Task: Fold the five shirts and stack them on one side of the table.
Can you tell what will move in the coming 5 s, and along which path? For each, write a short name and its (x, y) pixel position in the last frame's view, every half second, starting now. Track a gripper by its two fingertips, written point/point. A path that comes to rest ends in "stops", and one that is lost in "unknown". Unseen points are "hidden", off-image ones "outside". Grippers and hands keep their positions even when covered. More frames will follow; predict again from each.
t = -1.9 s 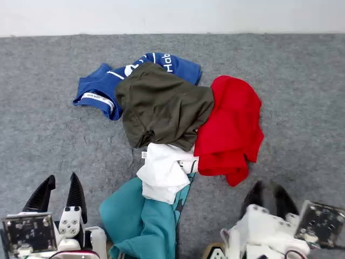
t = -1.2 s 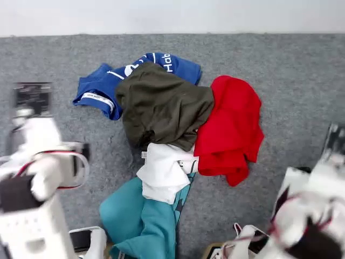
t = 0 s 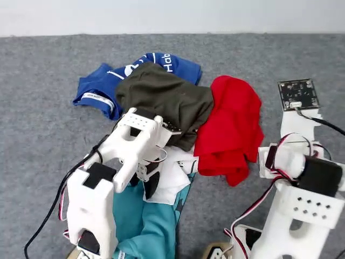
dark olive shirt: (162, 106) (161, 106) (154, 102) (147, 108) (147, 123) (147, 123) (147, 123) (147, 123) (136, 122) (84, 119) (32, 116)
red shirt: (229, 129) (229, 129) (224, 132) (218, 135) stops
white shirt: (167, 168) (163, 160) (129, 147) (82, 152) (50, 172) (28, 174) (37, 164) (40, 162) (42, 161) (44, 160) (45, 159)
teal shirt: (143, 219) (136, 208) (84, 180) (22, 180) (4, 205) hidden (19, 165) stops
left gripper: (131, 185)/(147, 199) (128, 165)/(135, 171) (67, 142)/(70, 144) (6, 127)/(10, 129) outside outside (12, 148)/(29, 146) (59, 132)/(78, 131) (97, 119)/(118, 120) outside outside
right gripper: (278, 177)/(292, 179) (272, 182)/(284, 182) (268, 184)/(281, 184) (267, 185)/(280, 185) (267, 185)/(280, 185) (266, 186)/(279, 186) (266, 186)/(279, 186) (266, 186)/(279, 186) (266, 186)/(279, 186) stops

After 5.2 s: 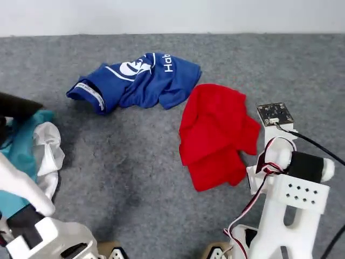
dark olive shirt: (11, 114) (19, 133) (27, 152) stops
red shirt: (217, 135) (217, 135) (217, 135) (217, 135) (216, 135) (206, 131) (184, 119) (161, 108) (66, 120) (22, 135) (24, 137)
white shirt: (46, 159) (50, 162) (54, 165) stops
teal shirt: (20, 166) (25, 169) (30, 173) stops
left gripper: outside outside (40, 100)/(67, 97) (164, 127)/(182, 138) (186, 142)/(197, 152) (179, 132)/(182, 135) (155, 113)/(159, 115) (131, 93)/(136, 94) outside outside outside
right gripper: (264, 189)/(277, 189) (264, 189)/(277, 189) (264, 189)/(277, 189) (265, 189)/(277, 189) (268, 190)/(280, 190) (268, 190)/(280, 190) (268, 190)/(280, 190) (267, 190)/(280, 190) (267, 190)/(280, 190) (265, 193)/(278, 192) (262, 197)/(274, 196)

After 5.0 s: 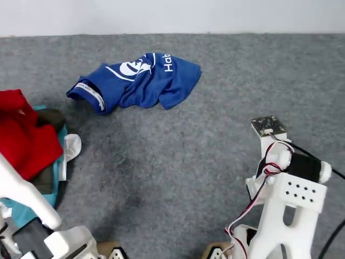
blue printed shirt: (137, 83) (137, 83) (137, 83) (138, 83) (147, 95) (161, 118) (173, 137) (171, 133) (169, 128) (164, 122) (157, 117)
left gripper: outside outside (60, 92)/(82, 81) (90, 94)/(104, 90) (110, 87)/(117, 87) (128, 77)/(138, 79) (144, 73)/(155, 76) (143, 99)/(149, 100) (141, 99)/(146, 100) (129, 85)/(133, 85) (107, 77)/(111, 76)
right gripper: (262, 197)/(274, 196) (262, 197)/(274, 196) (262, 197)/(274, 196) (262, 197)/(274, 196) (262, 197)/(274, 196) (262, 197)/(274, 196) (260, 197)/(272, 195) (244, 195)/(256, 191) (206, 188)/(218, 180) (171, 180)/(182, 170) (156, 176)/(165, 166)

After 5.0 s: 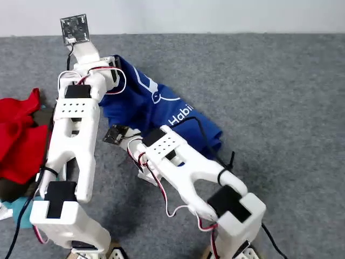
blue printed shirt: (157, 117) (155, 121) (157, 127) (165, 134) (164, 152) (168, 147) (168, 145) stops
left gripper: (105, 77)/(109, 76) (105, 78)/(110, 77) (105, 84)/(109, 83) (102, 99)/(106, 99) (115, 109)/(119, 110) (134, 104)/(140, 106) (129, 120)/(141, 123) (117, 141)/(136, 147) (106, 162)/(132, 170) (114, 161)/(133, 169) (126, 163)/(133, 167)
right gripper: (155, 175)/(164, 166) (170, 153)/(176, 148) (194, 138)/(198, 135) (230, 131)/(235, 128) (236, 145)/(241, 141) (233, 150)/(238, 147) stops

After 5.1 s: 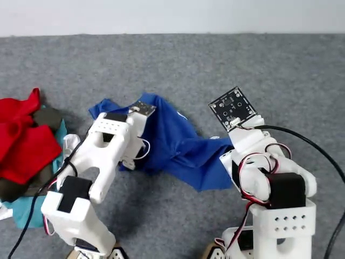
blue printed shirt: (167, 144) (172, 137) (178, 131) (183, 124) (160, 155) (142, 174) (147, 152) (151, 139) (151, 136) (150, 141) (149, 147)
left gripper: (128, 164)/(133, 166) (117, 138)/(123, 140) (106, 113)/(112, 115) (95, 87)/(102, 89) (54, 114)/(62, 115) (30, 124)/(41, 125) (79, 75)/(92, 79) (107, 53)/(113, 55) (101, 54)/(106, 57) (96, 68)/(101, 70) (91, 82)/(96, 84)
right gripper: (233, 152)/(238, 148) (243, 134)/(250, 129) (254, 116)/(263, 110) (264, 98)/(275, 91) (274, 124)/(285, 117) (275, 137)/(286, 130) (249, 105)/(256, 102) (239, 80)/(244, 78) (234, 71)/(239, 69) (231, 87)/(235, 85) (228, 103)/(232, 101)

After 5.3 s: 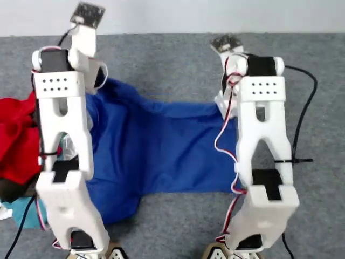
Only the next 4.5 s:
blue printed shirt: (148, 150) (148, 158) (148, 163) (148, 166) stops
left gripper: (88, 91)/(93, 92) (86, 132)/(91, 134) (85, 164)/(89, 166) (79, 187)/(85, 191) (65, 190)/(79, 198) (60, 176)/(80, 184) (69, 158)/(90, 166) (76, 150)/(97, 157) stops
right gripper: (226, 112)/(230, 110) (226, 141)/(229, 139) (226, 161)/(230, 159) (227, 170)/(232, 167) (230, 172)/(239, 167) (236, 168)/(248, 161) (238, 156)/(252, 150) (229, 140)/(244, 136) (225, 137)/(236, 133) (231, 133)/(235, 131)

